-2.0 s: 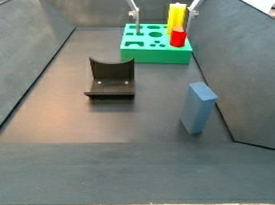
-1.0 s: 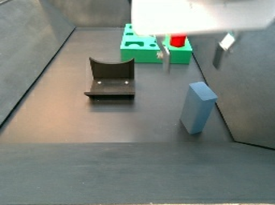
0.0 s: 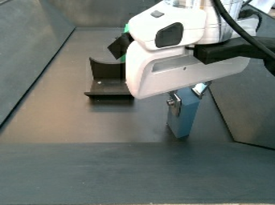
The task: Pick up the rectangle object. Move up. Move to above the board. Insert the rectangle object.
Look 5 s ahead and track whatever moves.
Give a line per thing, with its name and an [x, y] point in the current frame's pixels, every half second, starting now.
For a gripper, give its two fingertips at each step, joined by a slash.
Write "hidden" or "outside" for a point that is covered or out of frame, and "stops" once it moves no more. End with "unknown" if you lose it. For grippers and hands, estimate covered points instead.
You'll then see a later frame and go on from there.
blue rectangular block: [183, 112] [184, 111] [186, 105] [189, 92] [205, 80] [227, 56] [233, 28] [232, 5] hidden hidden hidden
gripper: [175, 113]/[192, 107] [177, 113]/[193, 108] [176, 109]/[192, 104] [180, 94]/[198, 88] [195, 80]/[216, 75] [216, 55]/[240, 50] [243, 9]/[272, 4] outside outside outside outside

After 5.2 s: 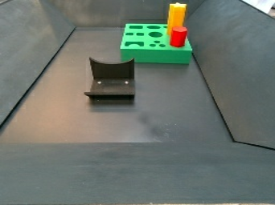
blue rectangular block: hidden hidden hidden hidden hidden [146, 0] [140, 4] [139, 9] [137, 12] stops
gripper: outside outside outside outside outside outside outside [135, 1]/[136, 4] [135, 6]/[135, 9] [135, 6]/[134, 10] [134, 7]/[134, 11]

